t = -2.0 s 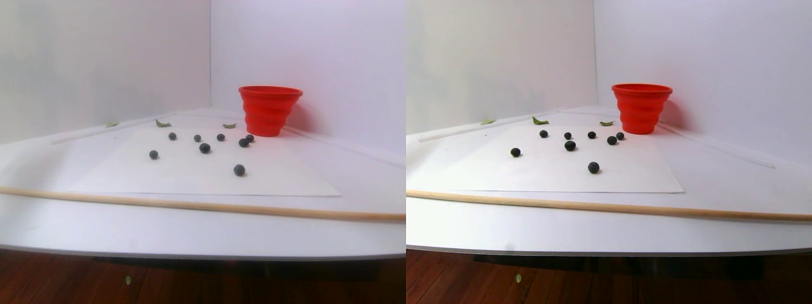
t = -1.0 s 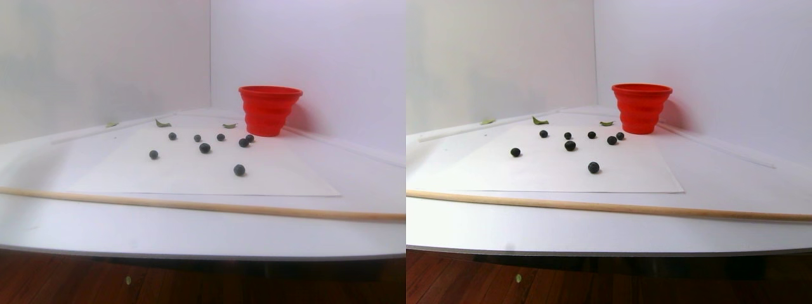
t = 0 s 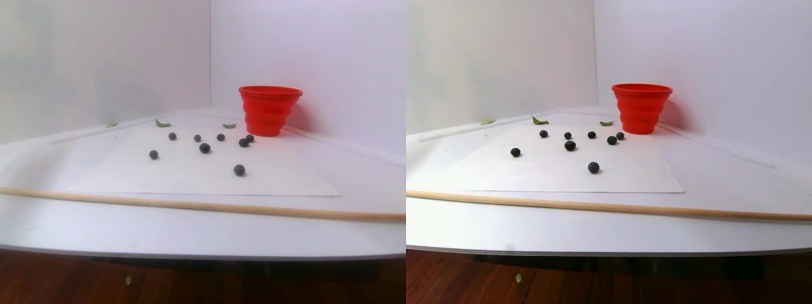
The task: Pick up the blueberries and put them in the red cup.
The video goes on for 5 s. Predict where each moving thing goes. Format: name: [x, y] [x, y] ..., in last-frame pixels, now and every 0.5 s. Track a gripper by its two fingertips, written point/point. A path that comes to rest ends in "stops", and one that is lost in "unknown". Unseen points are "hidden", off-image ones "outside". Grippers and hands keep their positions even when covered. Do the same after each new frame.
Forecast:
black gripper with pink tips: outside outside outside outside outside outside outside outside [147, 21]/[176, 22] [138, 47]/[168, 48] [131, 73]/[161, 75]

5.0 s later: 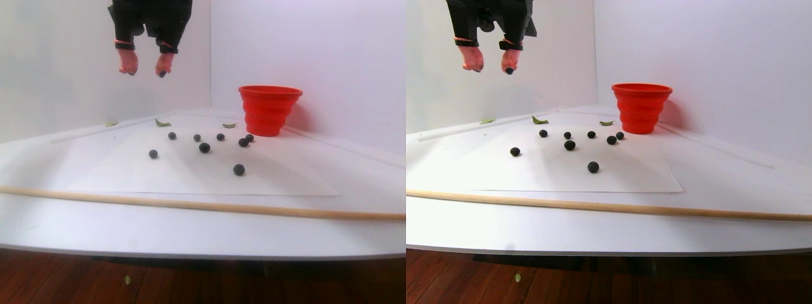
black gripper with pink tips: [131, 73]/[161, 75] [131, 92]/[161, 92] [132, 114]/[161, 113] [135, 133]/[163, 130] [136, 144]/[164, 139] [136, 149]/[163, 143] [136, 153]/[161, 146] [136, 157]/[160, 149] [139, 157]/[161, 150] [143, 157]/[162, 151] [147, 154]/[163, 149]

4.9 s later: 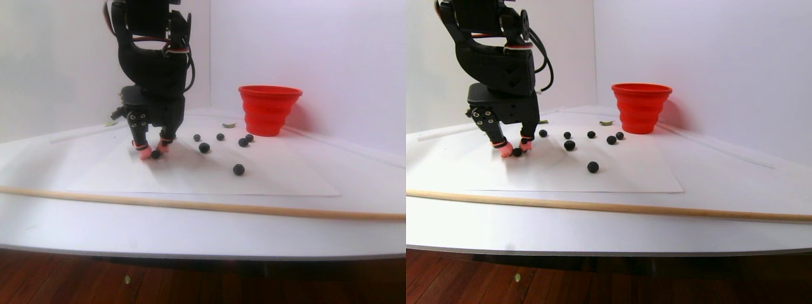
blueberry: [156, 155] [160, 141] [168, 129] [179, 117] [189, 106] [200, 100] [213, 92] [227, 79] [239, 70] hidden hidden
black gripper with pink tips: [146, 157]/[162, 152] [151, 144]/[167, 139] [160, 131]/[175, 127] [170, 119]/[185, 115] [180, 109]/[195, 104] [191, 103]/[206, 98] [204, 94]/[219, 89] [219, 82]/[234, 77] [232, 73]/[247, 67] [236, 74]/[253, 69] [241, 76]/[259, 71]

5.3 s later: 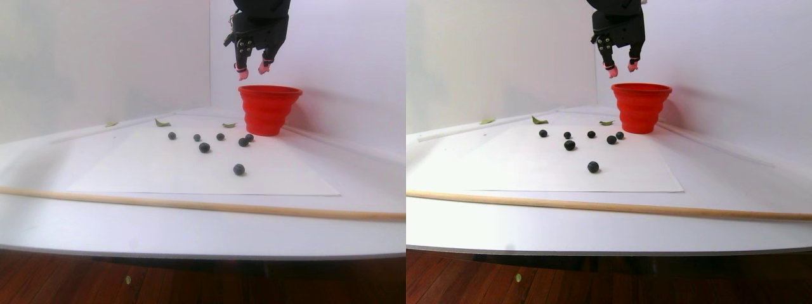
black gripper with pink tips: [244, 77]/[263, 72] [240, 74]/[260, 69] [236, 72]/[257, 66] [229, 81]/[252, 77] [222, 94]/[246, 91] [213, 102]/[237, 99] [203, 111]/[228, 108] [195, 125]/[223, 123] [194, 137]/[221, 134] [193, 140]/[219, 138] [192, 144]/[217, 141]

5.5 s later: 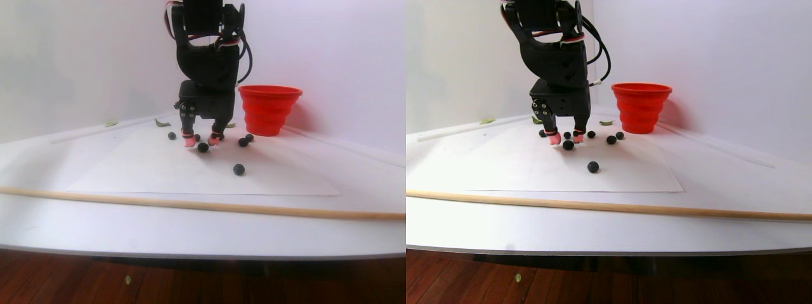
blueberry: [203, 148] [203, 148] [204, 147] [209, 132] [214, 114] [219, 96] [230, 86] [243, 80] [252, 75] [256, 73] hidden
black gripper with pink tips: [192, 147]/[214, 144] [194, 149]/[213, 147] [195, 149]/[213, 147] [200, 135]/[217, 132] [205, 117]/[223, 114] [211, 99]/[228, 95] [221, 89]/[239, 85] [234, 82]/[252, 78] [242, 75]/[261, 71] [246, 71]/[267, 67] [245, 72]/[269, 69]

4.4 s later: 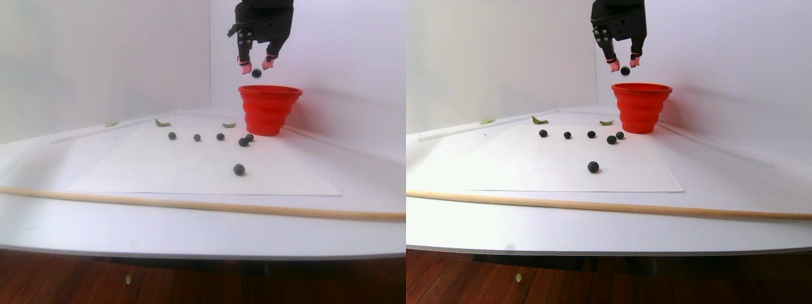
black gripper with pink tips: [246, 71]/[266, 67] [245, 72]/[269, 68] [245, 73]/[270, 70] [245, 82]/[272, 77] [245, 85]/[272, 81] [242, 107]/[268, 104] [236, 121]/[263, 118] [234, 131]/[260, 128] [233, 137]/[258, 134] [233, 140]/[256, 137] [233, 143]/[255, 141]

